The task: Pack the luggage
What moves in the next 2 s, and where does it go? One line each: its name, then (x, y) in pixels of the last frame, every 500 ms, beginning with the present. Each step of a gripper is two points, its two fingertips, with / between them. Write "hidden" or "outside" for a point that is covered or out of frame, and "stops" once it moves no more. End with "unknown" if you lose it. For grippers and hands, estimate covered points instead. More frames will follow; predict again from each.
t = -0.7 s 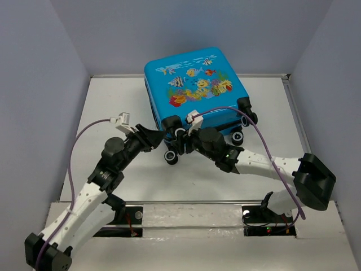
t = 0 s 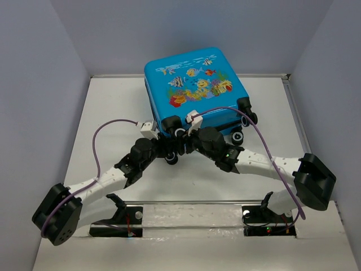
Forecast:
blue fish-print suitcase: (196, 97) (197, 95) (195, 97) (191, 100) (188, 100)
robot's left gripper: (169, 142)/(175, 142) (175, 139)/(175, 139) (162, 138)/(162, 138) (140, 124)/(140, 124) (110, 117)/(124, 106)
robot's right gripper: (172, 140)/(181, 134) (172, 140)/(181, 133) (178, 140)/(188, 134) (191, 140)/(191, 140) (192, 143)/(192, 143)

